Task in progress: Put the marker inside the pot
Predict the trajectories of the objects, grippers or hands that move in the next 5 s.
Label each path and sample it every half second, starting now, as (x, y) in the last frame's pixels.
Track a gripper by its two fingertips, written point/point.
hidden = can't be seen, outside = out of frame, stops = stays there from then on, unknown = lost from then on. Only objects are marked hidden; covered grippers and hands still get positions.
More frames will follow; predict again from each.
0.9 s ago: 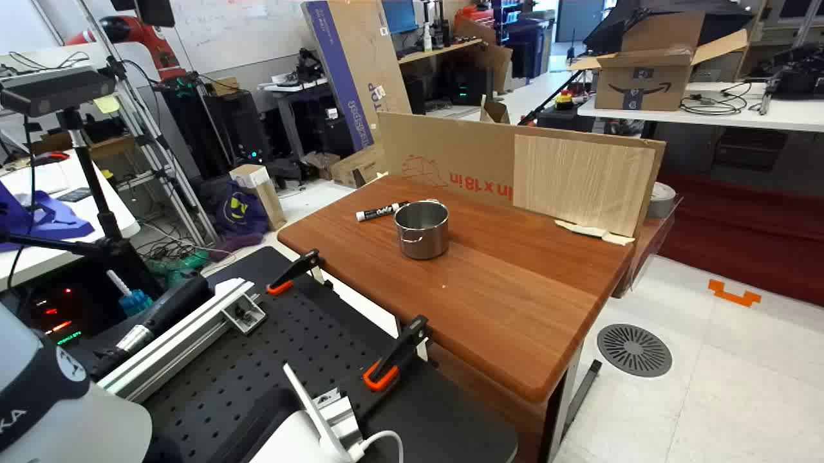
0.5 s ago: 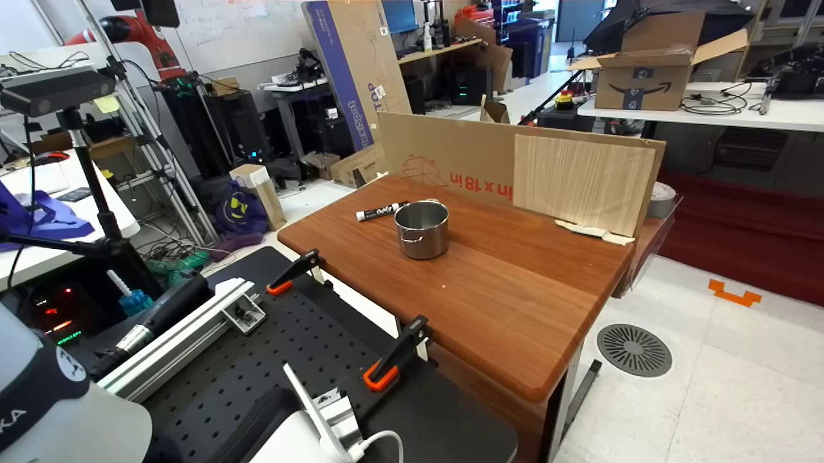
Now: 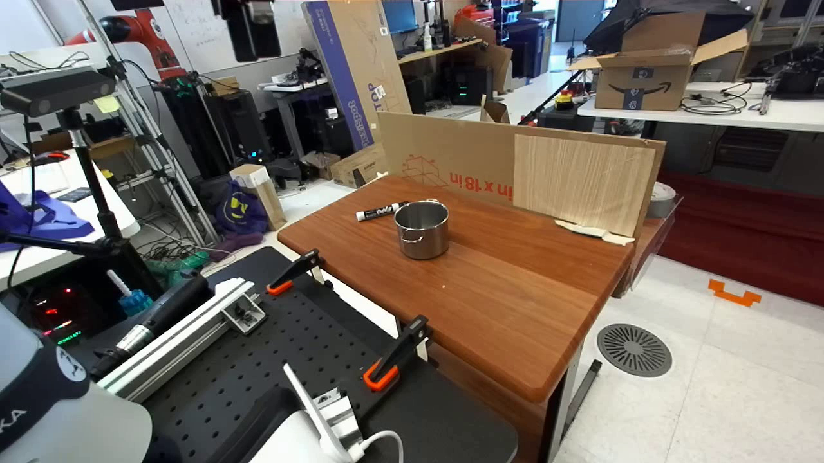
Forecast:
black and white marker: (382, 210) (382, 210) (382, 210) (382, 210) (382, 210) (382, 210) (382, 210) (385, 199) (387, 186) (390, 173) (412, 163)
gripper: (268, 55)/(249, 61) (357, 96)/(340, 88) (389, 136)/(376, 122) (388, 169)/(380, 151) (394, 194)/(389, 174) (399, 207)/(396, 186) (402, 216)/(400, 199) (406, 212)/(405, 206) (404, 197)/(403, 193) (416, 172)/(415, 168) (448, 145)/(448, 141)

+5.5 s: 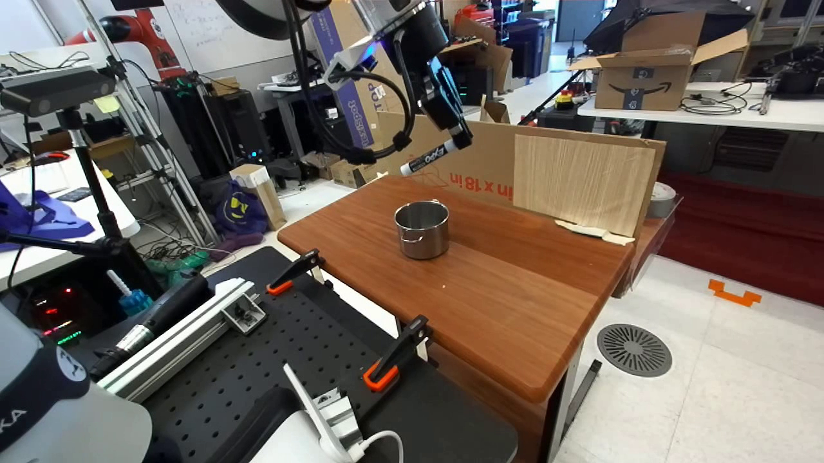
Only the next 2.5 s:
black and white marker: (434, 154) (429, 183) (431, 205) (434, 211) (435, 217) (435, 219)
gripper: (467, 145)/(467, 140) (461, 176)/(461, 171) (463, 198)/(464, 193) (463, 205)/(464, 197) (461, 203)/(464, 184) (452, 199)/(455, 180)

